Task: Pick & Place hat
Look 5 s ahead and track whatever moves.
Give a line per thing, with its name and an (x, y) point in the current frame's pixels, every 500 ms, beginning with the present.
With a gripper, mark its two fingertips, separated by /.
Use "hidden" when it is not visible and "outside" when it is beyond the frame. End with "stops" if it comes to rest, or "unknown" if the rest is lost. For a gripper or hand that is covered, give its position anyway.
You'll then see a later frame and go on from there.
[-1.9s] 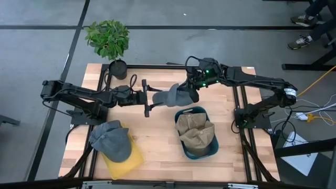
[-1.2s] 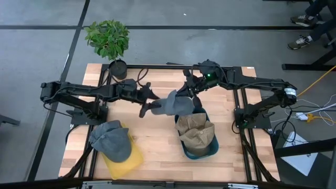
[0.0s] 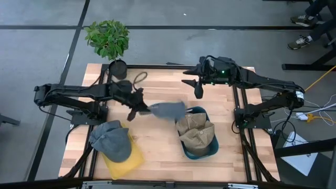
blue-grey baseball cap: (168, 111) (155, 72) (157, 68) (158, 70) (160, 74) (161, 80) (162, 83) (161, 86) (171, 94) (175, 100) (168, 104)
robot's left gripper: (151, 109)/(151, 109) (141, 75)/(142, 75) (143, 78)/(144, 78) (144, 81)/(144, 81) (144, 83)/(144, 83) (145, 89)/(145, 89) (147, 90)/(147, 91) (146, 92)/(146, 92) (141, 95)/(141, 97) (150, 94)/(149, 102) (158, 92)/(159, 101)
robot's right gripper: (182, 80)/(183, 73) (182, 82)/(183, 74) (176, 84)/(176, 76) (175, 76)/(178, 65) (175, 75)/(178, 63) (175, 82)/(175, 71) (173, 90)/(171, 79) (174, 88)/(174, 87) (181, 91)/(181, 90) (178, 87)/(178, 86) (170, 96)/(169, 95)

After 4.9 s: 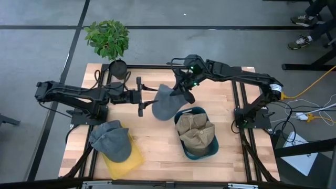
blue-grey baseball cap: (168, 102) (165, 111) (161, 114) (156, 114) (147, 116) (138, 130) (127, 144) (121, 154) (122, 157) (120, 156) (121, 159)
robot's left gripper: (158, 91)/(159, 101) (159, 96)/(159, 105) (161, 103)/(160, 110) (155, 112)/(155, 112) (143, 112)/(143, 112) (133, 125)/(133, 125) (118, 144)/(118, 144) (117, 154)/(117, 154) (116, 156)/(116, 156) (112, 157)/(112, 157) (114, 155)/(113, 158)
robot's right gripper: (170, 95)/(170, 94) (166, 106)/(166, 105) (165, 107)/(164, 106) (167, 109)/(165, 106) (173, 104)/(171, 98) (173, 99)/(172, 93) (170, 96)/(171, 90) (167, 98)/(167, 92) stops

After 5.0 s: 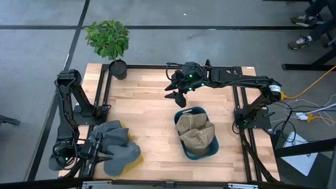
blue-grey baseball cap: (121, 159) (122, 159) (122, 159) (122, 159) (122, 159) (121, 158) (120, 153) (119, 145) (120, 146) (123, 152) (120, 154)
robot's left gripper: (114, 155)/(113, 158) (118, 139)/(117, 146) (134, 139)/(132, 146) (141, 140)/(138, 149) (136, 148)/(137, 156) (135, 151)/(136, 156) (132, 137)/(132, 137) (123, 140)/(123, 140) (124, 144)/(124, 144) (126, 152)/(126, 152) (112, 150)/(113, 151)

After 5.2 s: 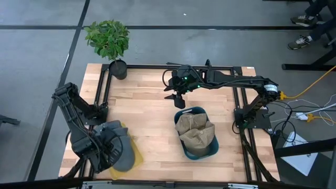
robot's left gripper: (109, 145)/(110, 146) (111, 142)/(114, 147) (117, 135)/(121, 141) (131, 116)/(134, 121) (138, 113)/(139, 117) (139, 106)/(141, 111) (139, 105)/(141, 109) (139, 104)/(140, 109) (138, 103)/(139, 107) (134, 105)/(135, 110) (131, 104)/(131, 109)
robot's right gripper: (165, 98)/(165, 91) (166, 99)/(165, 92) (173, 107)/(171, 100) (179, 108)/(175, 102) (184, 109)/(180, 103) (197, 101)/(195, 94) (205, 93)/(207, 86) (210, 92)/(213, 86) stops

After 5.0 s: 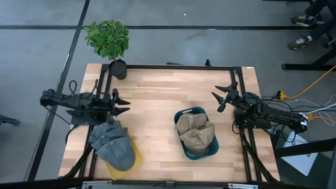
robot's left gripper: (131, 104)/(131, 109) (133, 97)/(133, 102) (134, 94)/(134, 98) (134, 96)/(135, 101) stops

